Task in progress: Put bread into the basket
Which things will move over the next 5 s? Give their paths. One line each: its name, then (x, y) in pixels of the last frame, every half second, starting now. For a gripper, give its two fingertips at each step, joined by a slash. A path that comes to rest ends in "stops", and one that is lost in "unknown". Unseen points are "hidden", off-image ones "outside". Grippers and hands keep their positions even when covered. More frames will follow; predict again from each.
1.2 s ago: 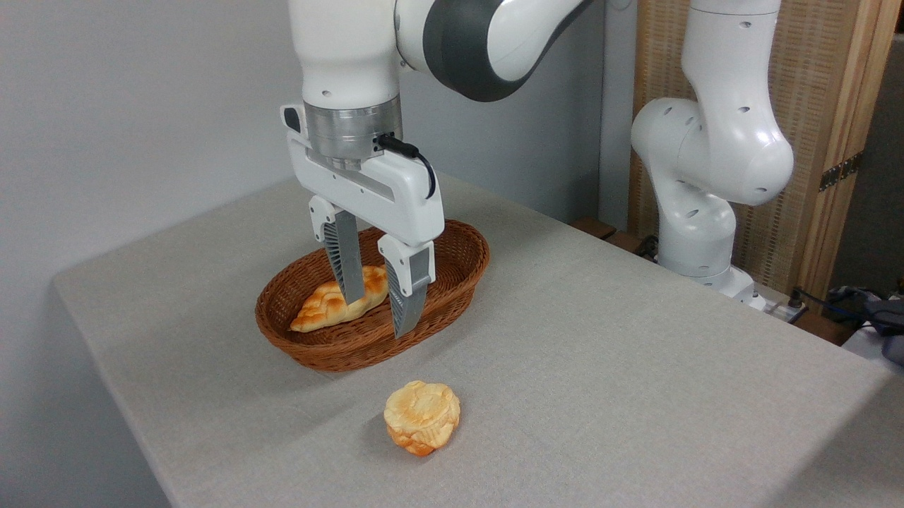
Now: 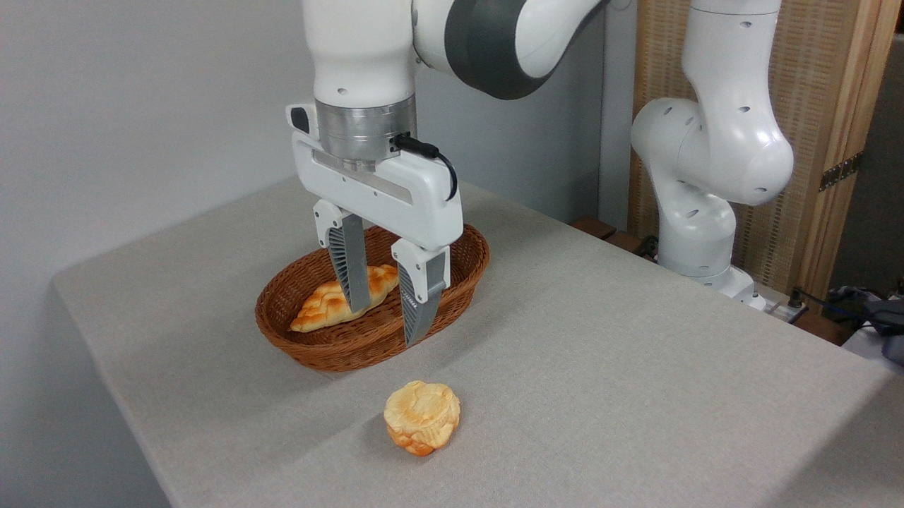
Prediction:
round golden bread bun: (422, 418) (422, 418) (422, 418) (422, 418) (423, 418) (425, 419) (424, 419) (422, 417) (407, 401) (367, 346) (333, 303)
robot gripper: (359, 310)/(410, 346) (359, 343)/(413, 380) (379, 381)/(428, 422) (381, 394)/(426, 438) (386, 401)/(429, 446) (392, 409)/(435, 452) (394, 413)/(433, 454) (396, 413)/(428, 447) (382, 393)/(414, 429) (343, 338)/(375, 373) (309, 290)/(341, 324)

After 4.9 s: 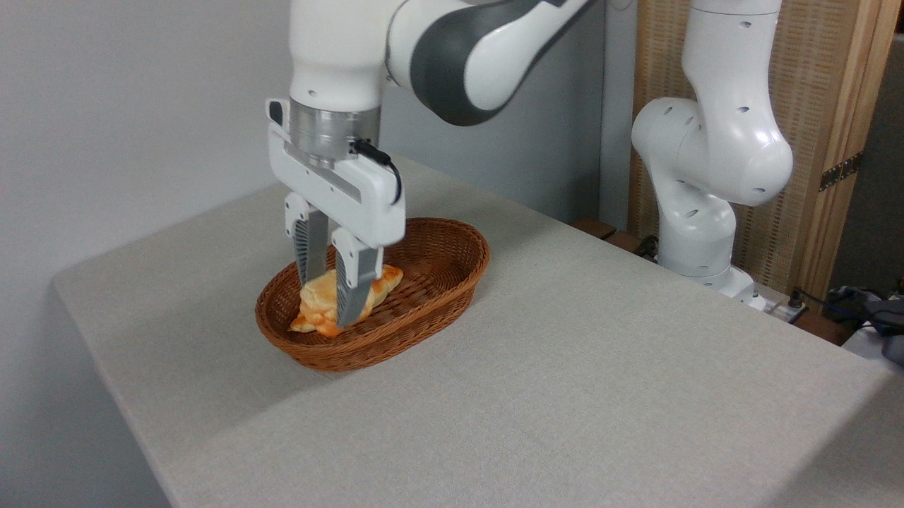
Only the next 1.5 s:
round golden bread bun: (335, 302) (328, 306) (328, 323) (328, 323)
robot gripper: (312, 294)/(343, 327) (297, 277)/(333, 310) (288, 271)/(329, 305) (305, 283)/(347, 319)

